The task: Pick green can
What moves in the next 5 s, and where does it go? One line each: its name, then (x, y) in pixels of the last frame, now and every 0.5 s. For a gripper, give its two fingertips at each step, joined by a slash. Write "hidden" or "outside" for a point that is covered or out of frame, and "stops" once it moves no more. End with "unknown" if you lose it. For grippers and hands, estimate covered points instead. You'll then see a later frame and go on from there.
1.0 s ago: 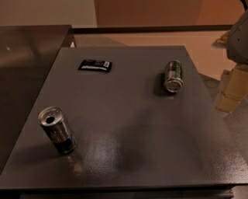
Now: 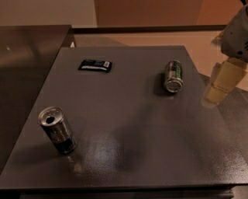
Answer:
green can: (174, 76) (174, 76) (174, 76) (174, 76) (174, 76) (174, 76) (174, 76) (174, 76) (176, 74) (174, 63) (172, 51)
robot gripper: (207, 105)/(212, 42) (186, 93)/(208, 44) (172, 82)/(210, 45) (162, 72)/(212, 47) (158, 67)/(213, 48) (157, 72)/(209, 57) (156, 77)/(206, 67) (160, 79)/(196, 72) (164, 77)/(188, 73) (162, 66)/(185, 60) (160, 55)/(182, 48)

